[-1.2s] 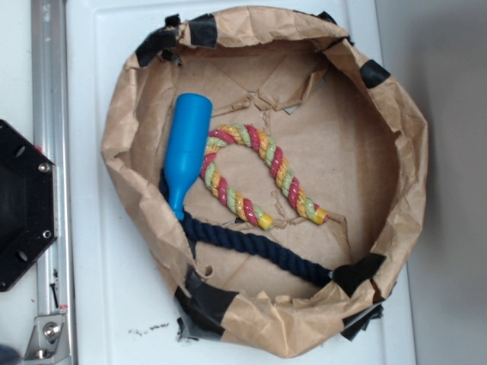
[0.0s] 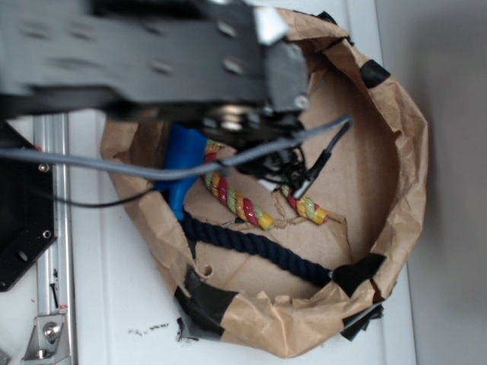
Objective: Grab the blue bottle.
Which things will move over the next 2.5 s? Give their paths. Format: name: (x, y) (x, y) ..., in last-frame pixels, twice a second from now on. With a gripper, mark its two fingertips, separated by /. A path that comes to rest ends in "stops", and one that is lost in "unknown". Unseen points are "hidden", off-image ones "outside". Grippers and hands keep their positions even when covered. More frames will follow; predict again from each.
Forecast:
blue plastic bottle: (186, 150) (184, 149) (182, 149) (175, 144) (171, 143) (175, 135)
robot's right gripper: (199, 109)/(261, 158) (192, 128)/(241, 175) (151, 106)/(192, 157) (158, 105)/(196, 156) (161, 108)/(193, 155) (170, 100)/(203, 150)

